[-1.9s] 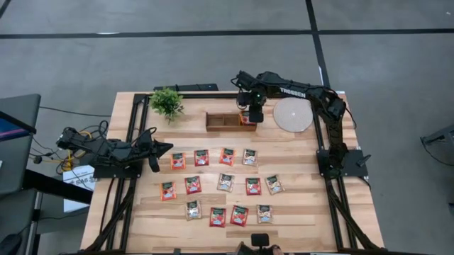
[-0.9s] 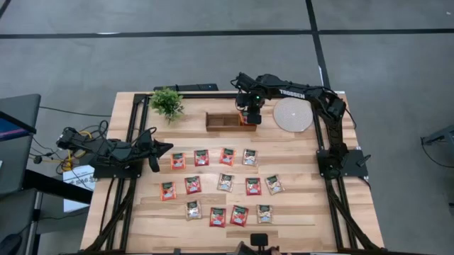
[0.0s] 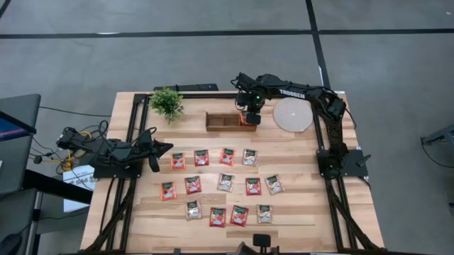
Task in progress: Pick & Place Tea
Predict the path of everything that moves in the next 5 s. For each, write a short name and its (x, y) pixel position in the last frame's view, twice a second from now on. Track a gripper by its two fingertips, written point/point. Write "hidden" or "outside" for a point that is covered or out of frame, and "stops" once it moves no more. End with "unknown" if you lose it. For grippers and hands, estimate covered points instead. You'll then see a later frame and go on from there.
robot's right gripper: (251, 111)/(251, 111) (249, 110)/(249, 110) (249, 109)/(249, 109) (250, 107)/(250, 107) (249, 106)/(249, 106) (254, 115)/(254, 115) (253, 111)/(253, 111) (251, 113)/(251, 113) (252, 113)/(252, 113) (252, 114)/(252, 111) (242, 134)/(243, 130)

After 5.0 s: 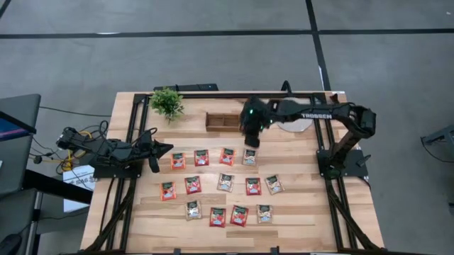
orange tea bag: (227, 157) (227, 157) (227, 157) (227, 157) (227, 157) (227, 157) hidden hidden (242, 151) (249, 149) (261, 147)
robot's right gripper: (242, 134)/(243, 130) (234, 157)/(234, 152) (225, 157)/(225, 153) (228, 156)/(229, 152) (233, 150)/(233, 147) (227, 154)/(227, 151) (228, 153)/(229, 151) (235, 149)/(236, 146) (241, 145)/(242, 143) (249, 146)/(250, 143) (259, 146)/(260, 144)

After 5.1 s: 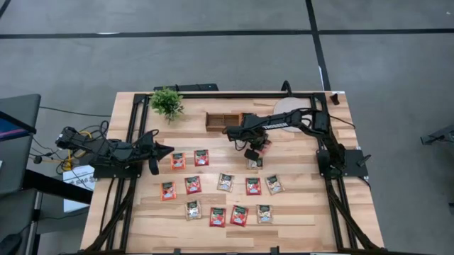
orange tea bag: (263, 147) (264, 147) (265, 147) (265, 147) (265, 146) (266, 145) (267, 141) (262, 127) (249, 117) stops
robot's right gripper: (262, 145)/(263, 143) (263, 145)/(264, 143) (273, 141)/(274, 138) (270, 144)/(274, 138) (269, 144)/(272, 140) (270, 142)/(271, 140) (274, 140)/(274, 140) (270, 126)/(270, 126) (252, 108)/(252, 108) (251, 110)/(251, 110) (248, 113)/(248, 113)

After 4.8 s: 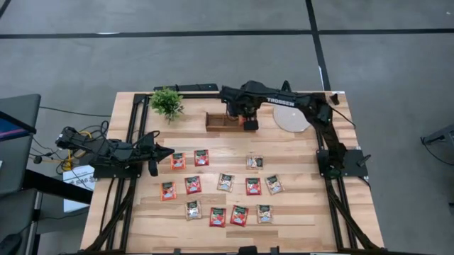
robot's left gripper: (174, 151)/(174, 151) (174, 151)/(174, 151) (174, 151)/(174, 151) (174, 151)/(174, 151) (174, 151)/(174, 151) (175, 150)/(175, 150) (177, 152)/(177, 152) (187, 151)/(187, 151) (199, 150)/(199, 150) (187, 149)/(187, 149) (183, 150)/(185, 153)
robot's right gripper: (249, 113)/(249, 113) (248, 113)/(248, 113) (249, 113)/(249, 113) (249, 116)/(249, 113) (255, 119)/(256, 117) (260, 112)/(260, 112) (270, 126)/(270, 126) (277, 129)/(277, 128) (282, 131)/(282, 131) stops

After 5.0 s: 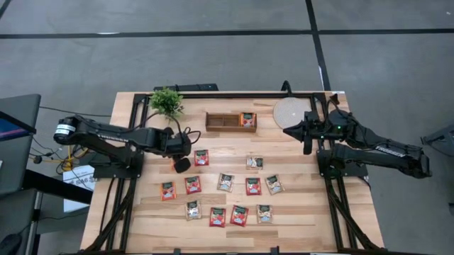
orange tea bag: (178, 161) (178, 161) (178, 161) (178, 161) (178, 161) hidden hidden (194, 145) (225, 136) (243, 130) (246, 130)
robot's left gripper: (183, 150)/(185, 153) (180, 153)/(182, 159) (174, 149)/(176, 155) (173, 150)/(175, 156) (173, 154)/(176, 159) (178, 155)/(178, 156) (176, 155)/(177, 155) (189, 140)/(189, 140) (219, 127)/(219, 127) (238, 128)/(238, 128) (239, 126)/(239, 126)
robot's right gripper: (283, 131)/(283, 130) (282, 130)/(282, 130) (282, 130)/(282, 130) (282, 130)/(283, 130) (282, 130)/(283, 130) (282, 130)/(283, 130) (282, 130)/(283, 130) (282, 130)/(283, 130) (267, 130)/(267, 127) (253, 125)/(253, 119) (246, 122)/(247, 117)

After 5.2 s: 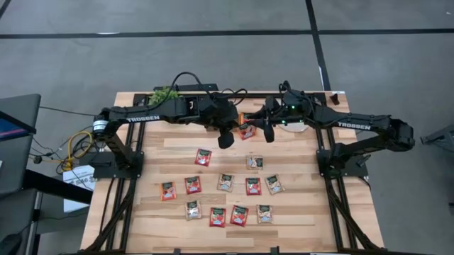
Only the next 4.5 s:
orange tea bag: (246, 131) (246, 129) (246, 127) (245, 125) (247, 118) stops
robot's left gripper: (239, 126)/(239, 126) (239, 125)/(239, 125) (238, 124)/(238, 124) (233, 119)/(235, 125) (203, 127)/(206, 133) (192, 133)/(195, 139) (192, 131)/(195, 136) (194, 131)/(197, 136) (194, 131)/(197, 136) (197, 134)/(200, 139)
robot's right gripper: (247, 122)/(247, 118) (247, 121)/(247, 121) (247, 121)/(247, 121) (248, 116)/(248, 116) (248, 109)/(248, 109) (247, 110)/(247, 110) (248, 110)/(248, 110) (249, 113)/(250, 111) (248, 116)/(250, 112) (261, 146)/(261, 146)

